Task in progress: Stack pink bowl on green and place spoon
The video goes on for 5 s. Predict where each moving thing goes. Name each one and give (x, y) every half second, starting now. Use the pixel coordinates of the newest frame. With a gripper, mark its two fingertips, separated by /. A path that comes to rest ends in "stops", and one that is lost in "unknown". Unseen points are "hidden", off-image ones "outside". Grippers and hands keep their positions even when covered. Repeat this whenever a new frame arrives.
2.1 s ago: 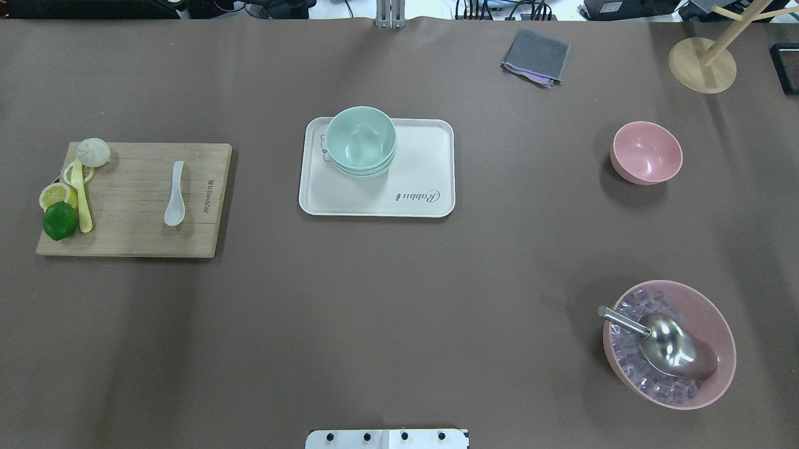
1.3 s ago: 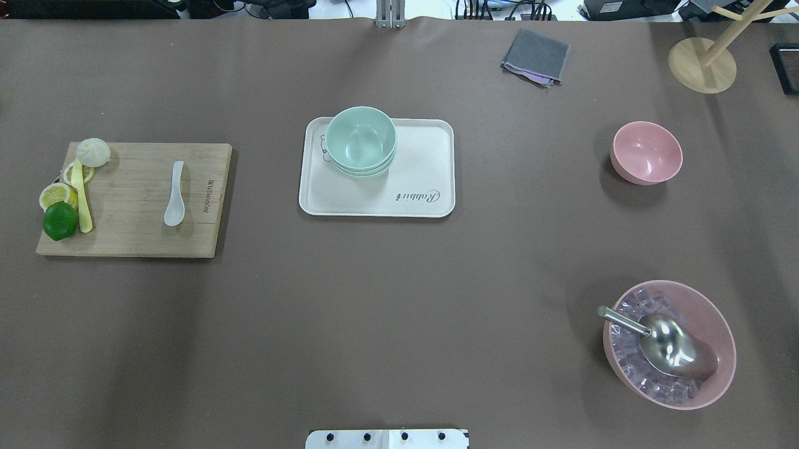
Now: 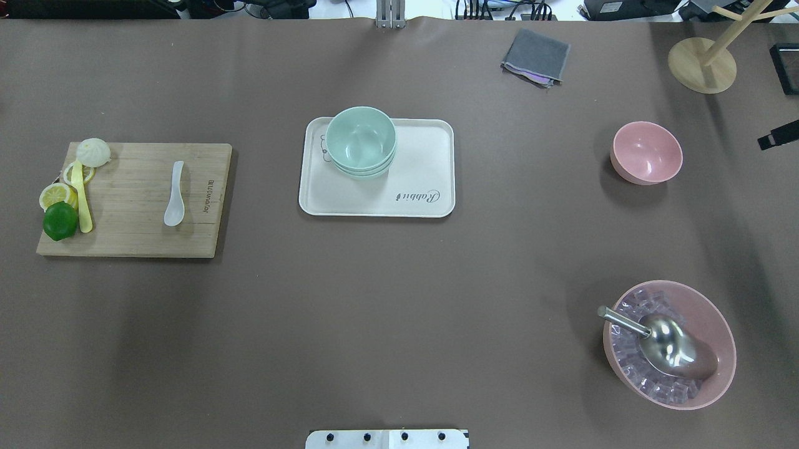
small pink bowl: (647, 152) (647, 152) (647, 153) (648, 156) (638, 149) (598, 122) (518, 99) (418, 100) (368, 116) (354, 134) (357, 127)
robot's right gripper: (761, 144)/outside (675, 143)/(713, 139) (658, 152)/(688, 150) (668, 155)/(684, 153) (677, 153)/(679, 153) (650, 126)/(651, 126) (549, 96)/(551, 96) (450, 99)/(452, 99) (393, 124)/(395, 124) (390, 136)/(392, 136) (392, 130)/(394, 130)

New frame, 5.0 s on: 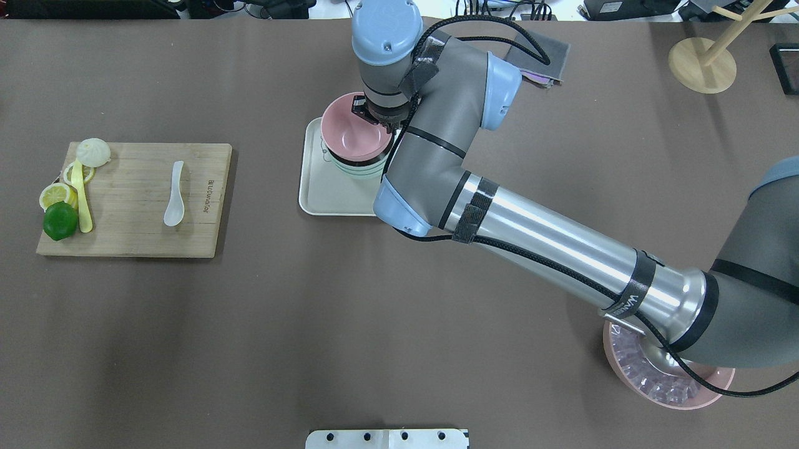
robot's left gripper: outside outside outside outside outside outside/(25, 127) (76, 142)/(124, 142) (132, 161)/(178, 159) (154, 177)/(191, 175) (167, 182)/(184, 181) (170, 183)/(182, 182)
robot's right gripper: (392, 130)/(394, 130) (393, 133)/(395, 134) (391, 138)/(393, 139) (383, 136)/(408, 140) (458, 110)/(506, 109) (618, 76)/(669, 64) outside outside outside stops

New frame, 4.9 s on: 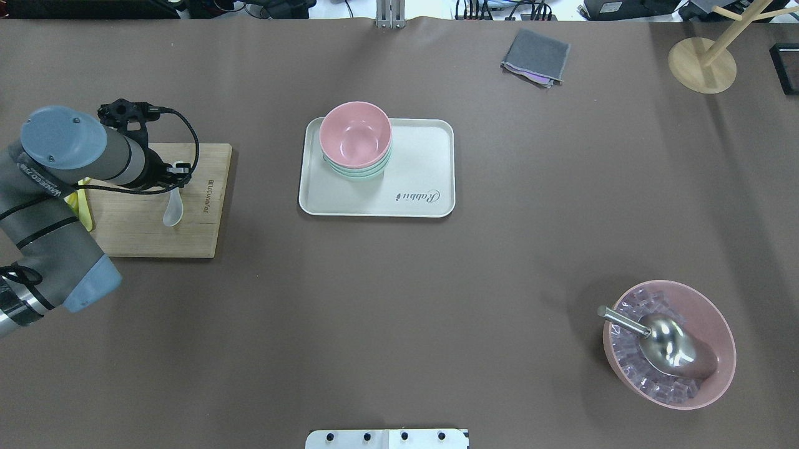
white ceramic spoon: (175, 197) (174, 198) (219, 179) (273, 156) (326, 133) (337, 136) stops
robot's left gripper: (169, 183)/(182, 182) (172, 184)/(182, 183) (187, 174)/(195, 174) (244, 149)/(252, 145) (312, 123)/(319, 117) (329, 129)/(336, 122) (309, 152)/(347, 126) (231, 174)/(283, 168) (60, 133)/(110, 155) outside outside

